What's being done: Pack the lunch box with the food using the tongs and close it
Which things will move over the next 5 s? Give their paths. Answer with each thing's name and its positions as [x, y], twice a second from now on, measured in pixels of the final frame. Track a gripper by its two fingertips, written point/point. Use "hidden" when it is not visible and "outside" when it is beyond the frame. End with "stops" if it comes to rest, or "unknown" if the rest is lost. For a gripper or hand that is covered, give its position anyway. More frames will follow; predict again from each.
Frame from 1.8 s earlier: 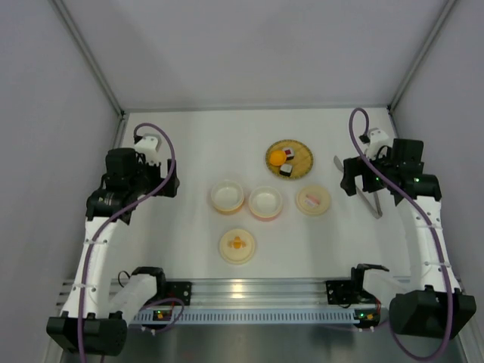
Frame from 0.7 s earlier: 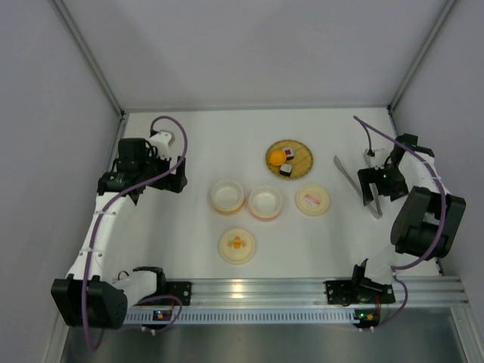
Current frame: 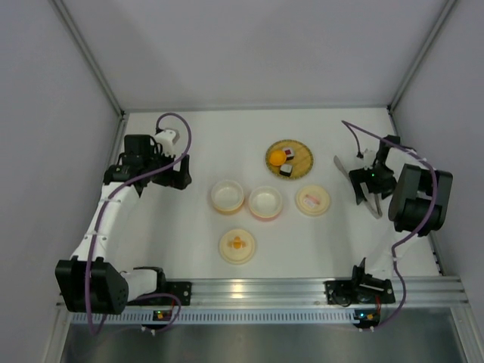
metal tongs: [363, 186] [362, 186] [362, 185] [361, 185] [361, 185] [361, 186] [363, 174] [361, 150] [338, 145] [316, 148] [312, 151]
robot's right gripper: [358, 203]/[381, 198] [351, 192]/[373, 187] [352, 191]/[372, 186] [351, 191]/[372, 186] [352, 192]/[373, 186] [357, 193]/[369, 190] [361, 176]/[373, 174] [361, 160]/[372, 156] [326, 150]/[333, 147] [312, 155]/[318, 153] [309, 158]/[315, 157]

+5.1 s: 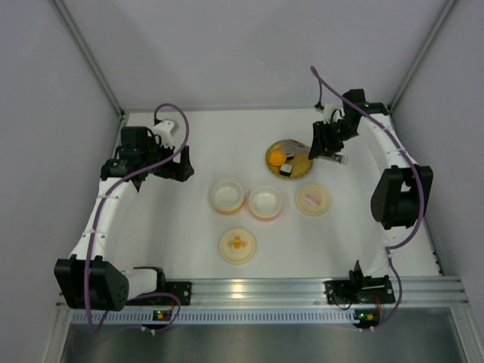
metal tongs: [312, 152] [311, 153] [310, 157] [309, 158] [311, 151] [289, 159] [268, 173] [265, 180] [260, 184] [258, 185] [255, 177]
round orange food piece: [278, 157] [278, 157] [278, 157] [276, 158] [275, 149] [250, 162] [230, 184] [230, 194] [227, 198] stops
robot's left gripper: [170, 164]/[193, 171] [170, 165]/[193, 171] [171, 165]/[194, 171] [171, 166]/[194, 172] [171, 166]/[194, 172] [162, 159]/[185, 161] stops
robot's right gripper: [309, 158]/[314, 157] [308, 159]/[314, 159] [307, 162]/[312, 162] [307, 163]/[308, 163] [309, 156]/[309, 156] [292, 158]/[293, 158] [268, 179]/[269, 179] [266, 186]/[267, 185] [261, 191]/[261, 190] [259, 194]/[261, 190] [255, 185]/[259, 179]

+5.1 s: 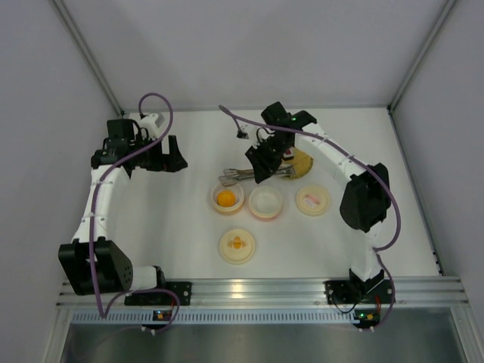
metal tongs: [255, 175] [312, 151] [312, 153] [307, 156] [303, 153] [302, 153] [304, 147] [294, 157] [287, 183] [294, 197] [295, 198]
sushi piece with red centre: [288, 154] [288, 154] [288, 154] [287, 154] [287, 154] [287, 154] [287, 144] [270, 155] [260, 186] [267, 202] [269, 204]
robot's right gripper: [257, 181]/[261, 175] [310, 157]/[317, 153] [311, 160]/[322, 155] [304, 164]/[316, 160] [298, 159]/[309, 154] [299, 159]/[308, 156] [301, 156]/[308, 153] [292, 152]/[297, 148] [290, 193]/[294, 188] [295, 204]/[299, 198] [296, 204]/[300, 198]

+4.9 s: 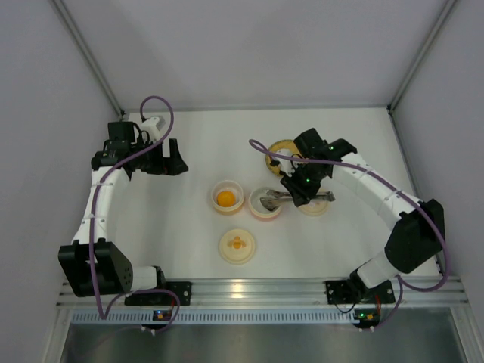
metal tongs: [295, 197] [294, 199] [293, 196] [296, 173] [319, 167] [318, 169] [320, 163] [319, 164] [318, 167] [315, 170] [302, 189]
sushi piece with pale centre: hidden hidden hidden [286, 170] [286, 170] [286, 170] [286, 170] [286, 170] [284, 170] [278, 171] [263, 194]
robot's right gripper: [296, 204]/[300, 198] [295, 206]/[299, 199] [293, 205]/[299, 195] [296, 181]/[302, 171] [320, 174]/[327, 167] [318, 179]/[325, 172] [321, 171]/[328, 163] [319, 172]/[324, 165] [321, 172]/[325, 167] [323, 166]/[326, 161] [304, 200]/[307, 193]

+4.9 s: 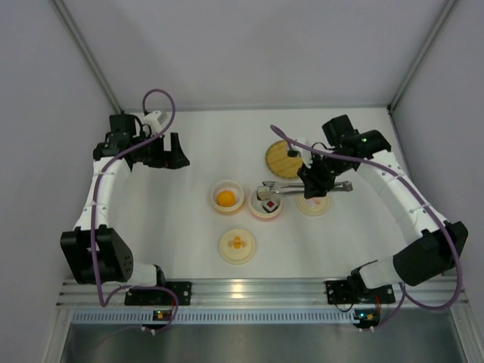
metal tongs: [304, 188] [298, 192] [295, 193] [294, 193] [292, 185] [308, 176] [349, 172] [370, 176] [369, 188] [367, 193] [367, 193]
robot's right gripper: [306, 195]/[309, 188] [299, 201]/[303, 195] [295, 201]/[300, 195] [294, 203]/[301, 193] [290, 193]/[298, 181] [305, 184]/[315, 175] [344, 176]/[356, 172] [367, 181]/[380, 179] [364, 195]/[378, 192] [359, 200]/[382, 196] [361, 170]/[385, 161]

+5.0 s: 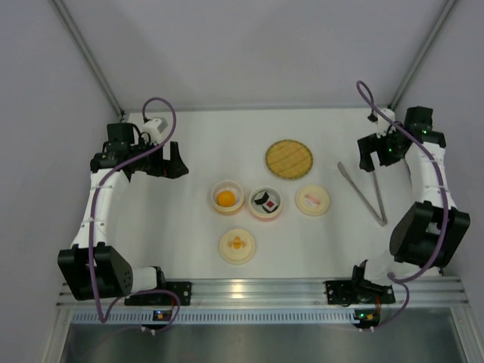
cream lid with pink handle: [313, 200] [313, 200] [313, 200] [313, 200] [313, 201] [313, 201] [313, 182] [289, 185] [271, 194] [264, 193] [267, 196]
robot's left gripper: [167, 166]/[188, 170] [167, 167]/[188, 170] [167, 167]/[188, 171] [167, 169]/[188, 172] [168, 170]/[188, 174] [167, 170]/[188, 174] [167, 170]/[188, 174] [169, 171]/[190, 175] [168, 173]/[187, 175] [168, 176]/[187, 178] [168, 179]/[187, 180]
robot's right gripper: [360, 167]/[383, 157] [314, 189]/[329, 175] [310, 199]/[321, 189] [311, 201]/[318, 194] [314, 201]/[316, 199] [314, 202]/[316, 200] [318, 189]/[318, 189] [294, 180]/[294, 179] [274, 191]/[273, 191] [266, 187]/[265, 187] [270, 192]/[269, 192]

